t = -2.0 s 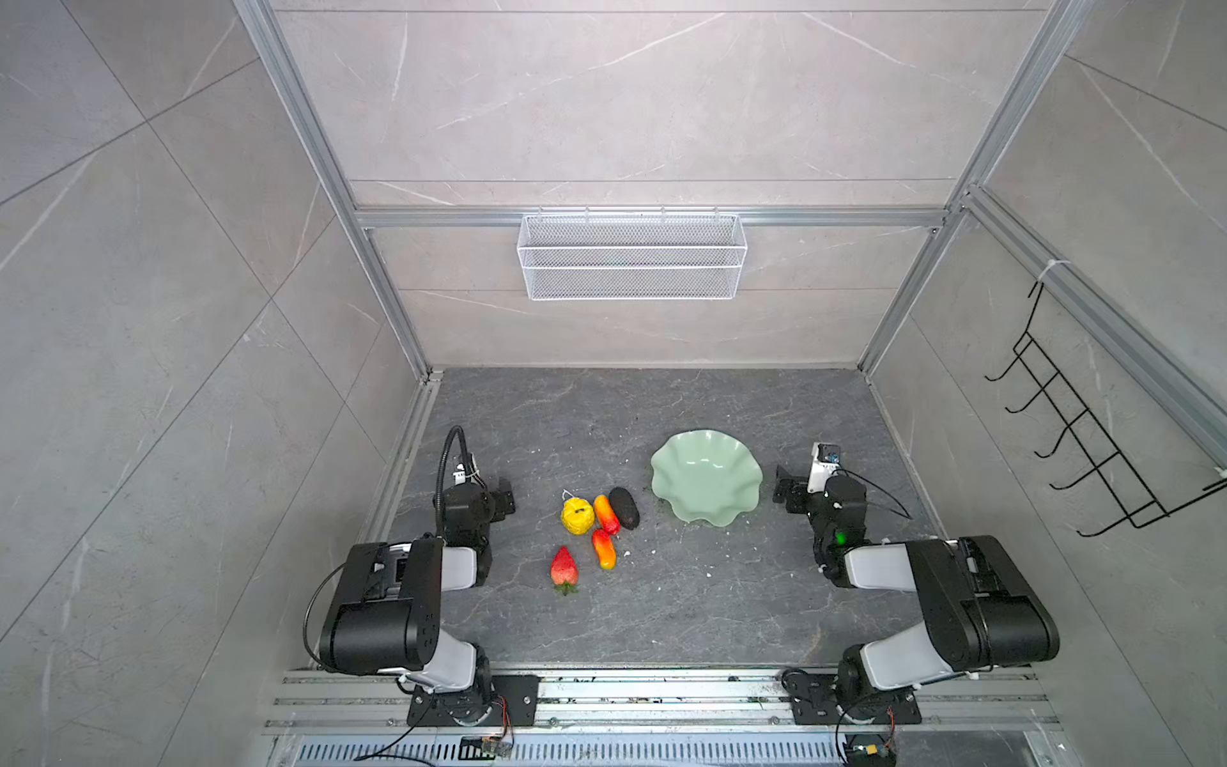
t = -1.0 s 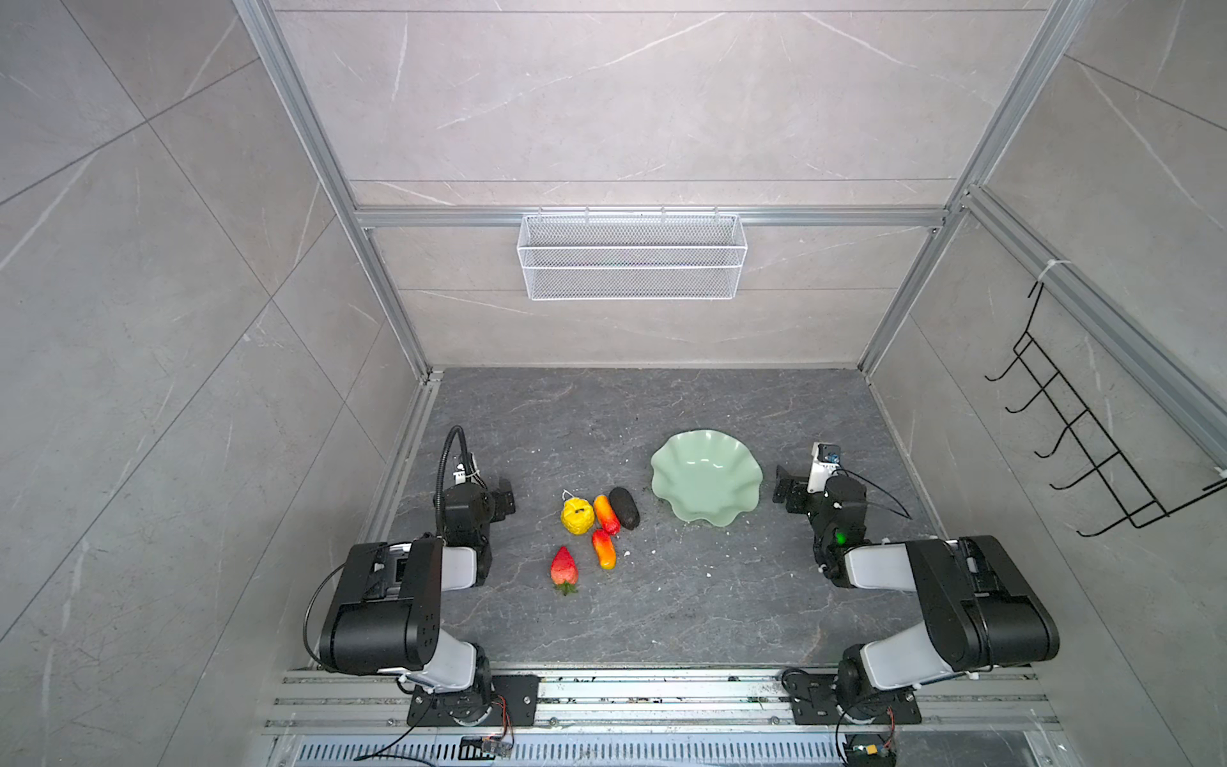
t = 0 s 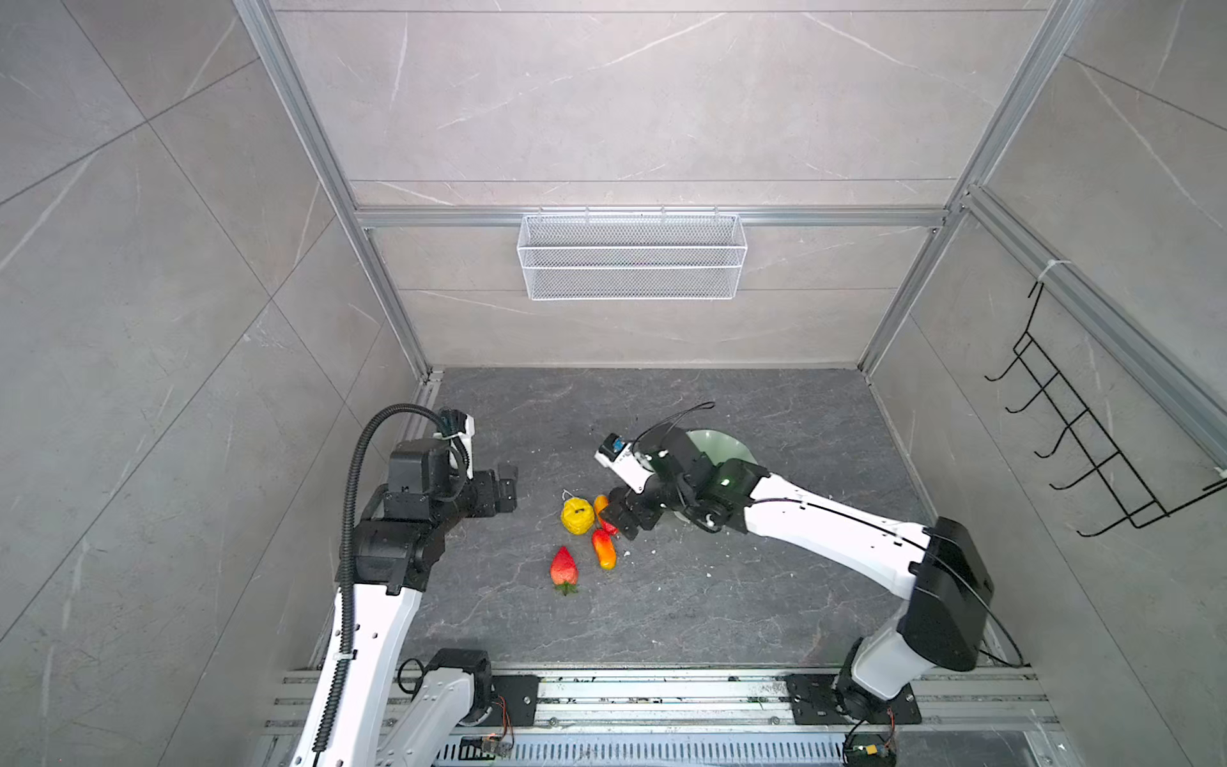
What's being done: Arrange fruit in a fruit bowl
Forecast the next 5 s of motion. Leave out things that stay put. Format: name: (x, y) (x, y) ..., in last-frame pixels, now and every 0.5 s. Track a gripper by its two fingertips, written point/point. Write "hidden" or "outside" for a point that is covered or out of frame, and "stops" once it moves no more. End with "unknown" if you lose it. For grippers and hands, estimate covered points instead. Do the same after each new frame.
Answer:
yellow round fruit: (577, 514) hidden hidden (598, 501) (694, 441) hidden hidden hidden (706, 468) hidden (706, 468)
left gripper: (508, 472)/(429, 472) (514, 492)/(434, 492) stops
right gripper: (612, 512)/(656, 474) (572, 523)/(613, 490) (562, 524)/(597, 496) (587, 509)/(611, 490) (685, 455)/(709, 434) (698, 484)/(725, 471) (694, 475)/(725, 461) (691, 470)/(735, 452) (677, 470)/(723, 447) (629, 505)/(667, 469) (608, 519)/(646, 487)

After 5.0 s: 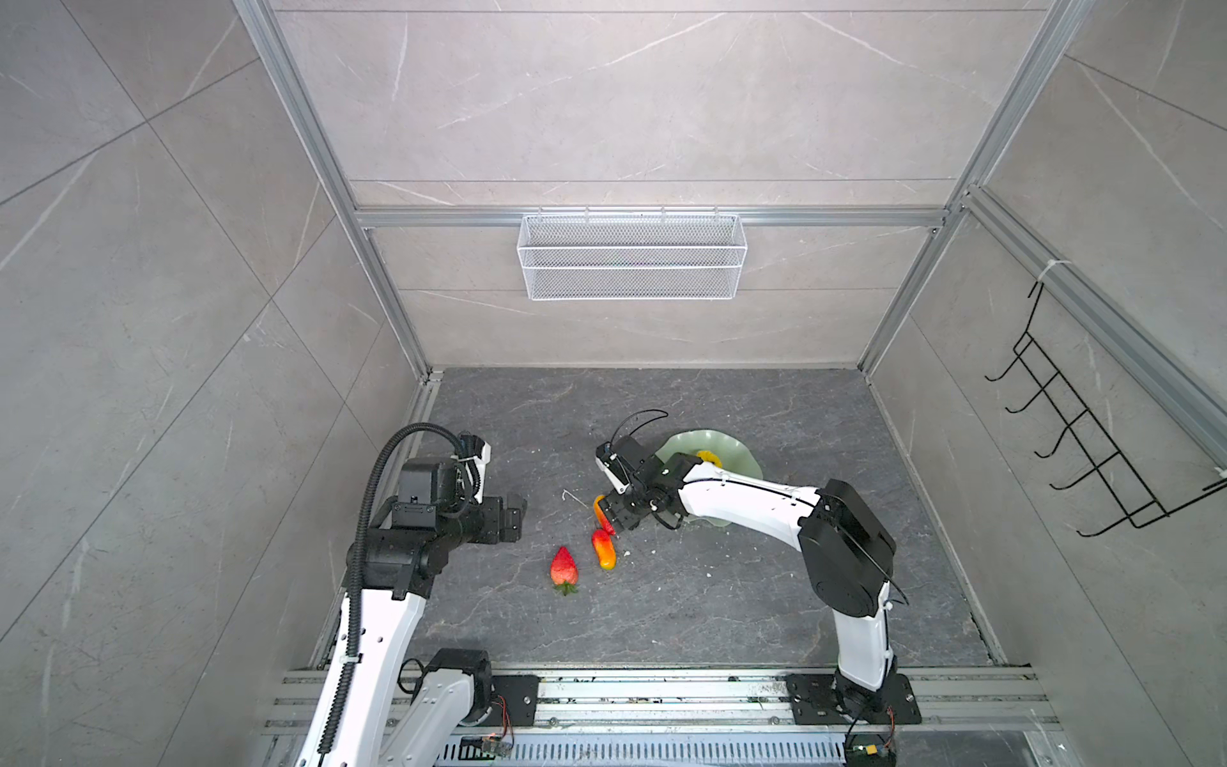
dark avocado: (623, 506) (623, 506) (623, 506) (626, 494) (686, 471) (681, 489) (681, 489) (683, 489) hidden (683, 489) (683, 489)
right gripper: (608, 520)/(646, 487) (610, 516)/(640, 493) (613, 514)/(633, 499) (616, 500)/(636, 485) (674, 475)/(695, 462) (670, 491)/(693, 479) (660, 489)/(698, 470) (636, 484)/(681, 457) (589, 534)/(631, 499) (559, 575)/(598, 539) (550, 583)/(584, 549)

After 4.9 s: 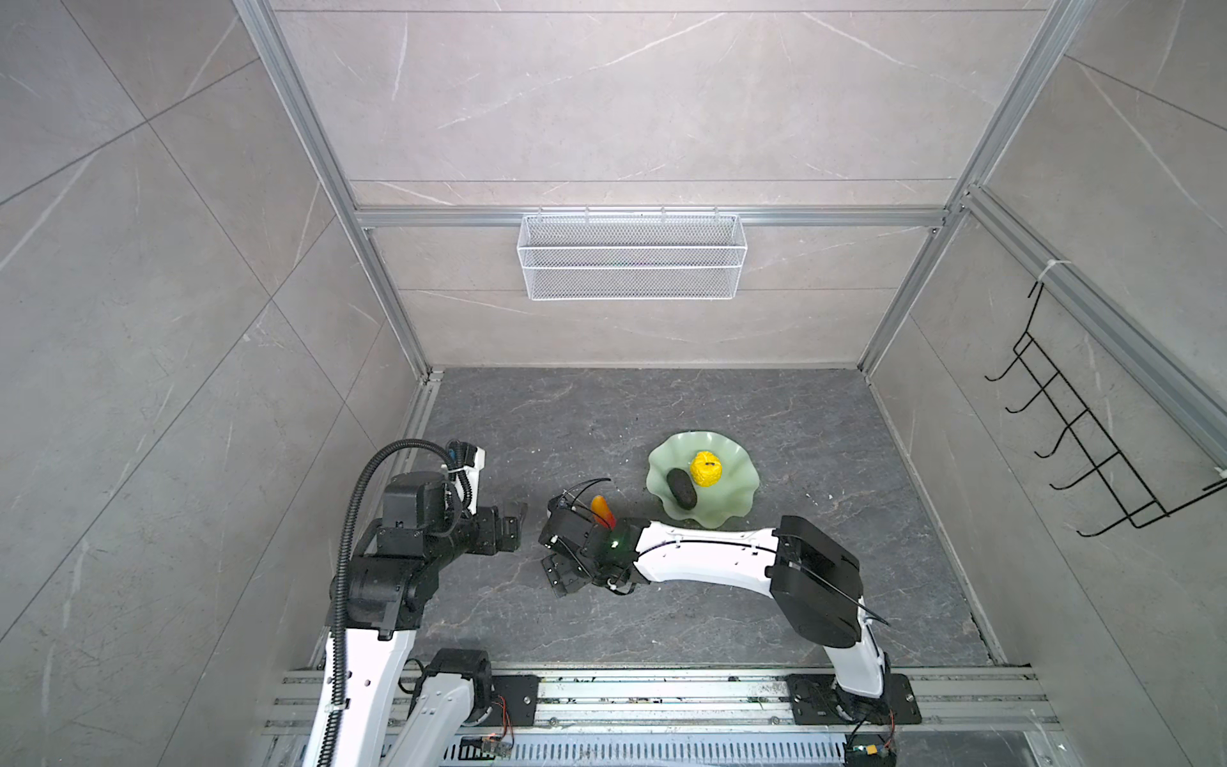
red strawberry: hidden hidden (564, 569) (646, 494) (714, 469) (718, 487) (715, 494) stops
right gripper: (550, 583)/(585, 548) (549, 584)/(580, 551) (553, 580)/(575, 557) (635, 503)/(657, 484) (702, 473)/(725, 459) (707, 486)/(730, 475) (704, 492)/(727, 482) (698, 494)/(727, 484) (692, 490)/(734, 477) (681, 485)/(729, 465) (633, 501)/(673, 480)

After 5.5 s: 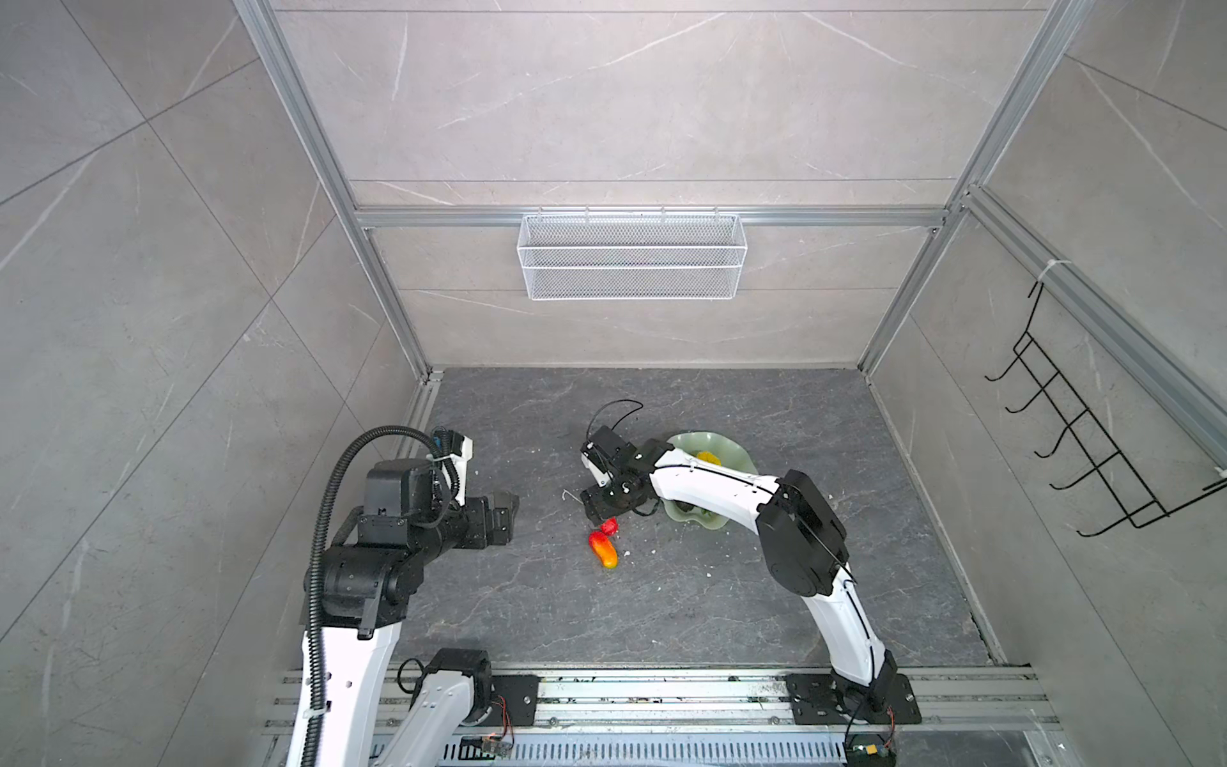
small red fruit: (610, 527) (611, 526) (646, 506) (731, 481) (739, 487) (732, 489) (730, 490) hidden (730, 491) (730, 491) hidden
right gripper: (589, 516)/(621, 495) (591, 516)/(616, 500) (628, 496)/(650, 484) (719, 468)/(740, 461) (727, 473)/(749, 466) (722, 472)/(748, 466) (698, 475)/(734, 458) (606, 538)/(642, 515) (583, 557)/(619, 532) (590, 555)/(615, 539) (603, 516)/(624, 502)

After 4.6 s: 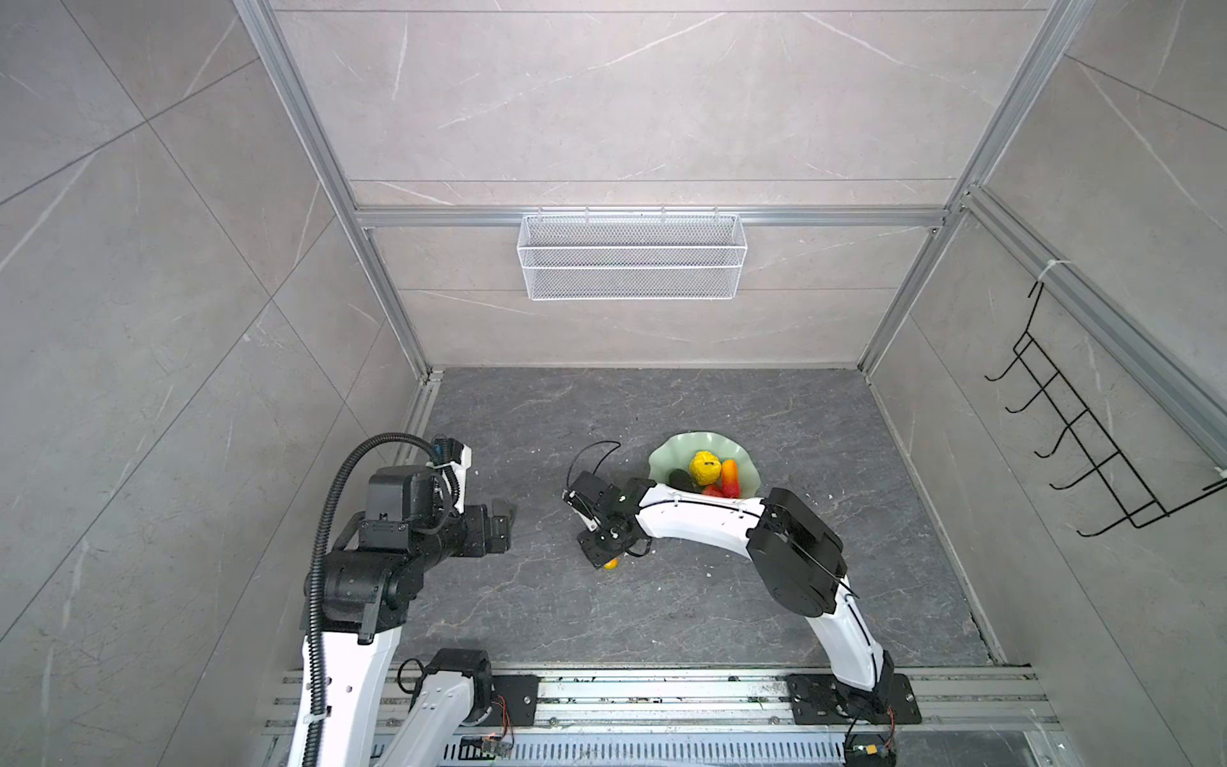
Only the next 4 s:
orange-red mango: (604, 548) hidden hidden hidden hidden (683, 458) stops
left gripper: (508, 504)/(424, 504) (510, 502)/(426, 502) (510, 502)/(426, 502) (510, 502)/(426, 502) (510, 502)/(426, 502) (510, 500)/(426, 500) (510, 499)/(441, 499) (512, 492)/(455, 492) (500, 485)/(445, 487)
right gripper: (592, 554)/(613, 541) (606, 506)/(627, 493) (652, 471)/(673, 460) (673, 460)/(694, 450) (669, 465)/(697, 452) (699, 443)/(749, 433) (764, 459)/(822, 462) (792, 472)/(848, 482) (778, 472)/(832, 479)

